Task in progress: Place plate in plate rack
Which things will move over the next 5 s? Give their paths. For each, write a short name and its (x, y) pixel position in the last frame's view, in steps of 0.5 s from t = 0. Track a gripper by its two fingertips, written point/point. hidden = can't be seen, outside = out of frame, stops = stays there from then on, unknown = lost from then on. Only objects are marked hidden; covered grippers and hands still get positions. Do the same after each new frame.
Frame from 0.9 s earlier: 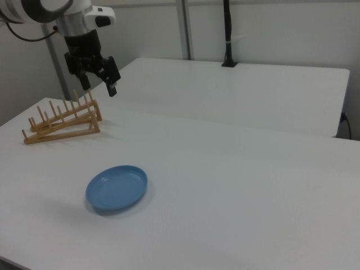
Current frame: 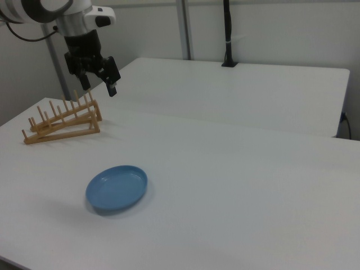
blue plate: (116, 188) (116, 188) (116, 188) (116, 188) (116, 188) (116, 188) (122, 178) (127, 166) (125, 141) (110, 95) (98, 72)
gripper: (113, 95)/(89, 89) (113, 101)/(84, 99) (133, 121)/(105, 119) (155, 154)/(128, 151) (159, 172)/(133, 169) (157, 185)/(136, 183) (154, 188)/(143, 186) (151, 169)/(148, 168) (150, 130)/(149, 130) (133, 92)/(132, 92) (102, 62)/(101, 62)

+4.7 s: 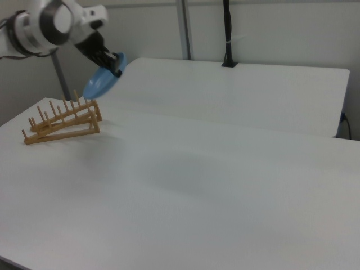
blue plate: (105, 76) (93, 68) (82, 60) (80, 62) (79, 67) (79, 72) (78, 74) (77, 76) (76, 78) (79, 86) (81, 91)
gripper: (121, 76)/(120, 75) (94, 55)/(93, 54) (81, 61)/(80, 61) (78, 76)/(77, 75) (79, 82)/(78, 81) (79, 80)/(79, 79) (74, 84)/(74, 84) (75, 78)/(75, 78) (76, 87)/(76, 87) (78, 90)/(74, 85) (72, 73)/(68, 61)

